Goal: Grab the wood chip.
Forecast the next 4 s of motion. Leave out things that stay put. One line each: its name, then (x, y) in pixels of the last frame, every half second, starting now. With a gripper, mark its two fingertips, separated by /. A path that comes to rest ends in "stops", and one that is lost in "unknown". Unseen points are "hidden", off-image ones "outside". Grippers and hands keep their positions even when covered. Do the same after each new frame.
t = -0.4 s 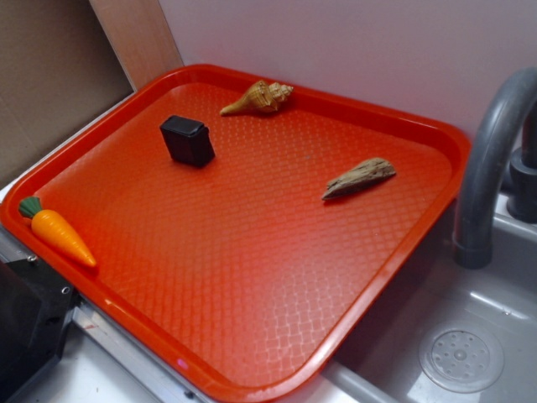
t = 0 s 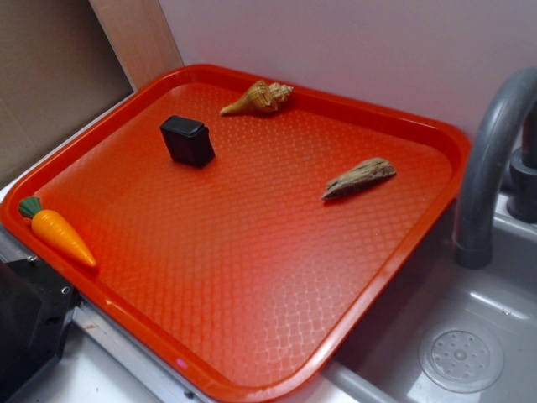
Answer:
wood chip: (359, 178) (359, 178) (359, 178) (359, 178) (359, 178) (359, 178) (360, 181) (350, 184) (313, 142)
robot's right gripper: outside (10, 19)/(57, 16) (185, 33)/(237, 29) (290, 97)/(342, 104) (319, 145)/(369, 162) (348, 171)/(398, 192) (345, 175)/(390, 199) (353, 191)/(384, 207) (305, 153)/(340, 169)

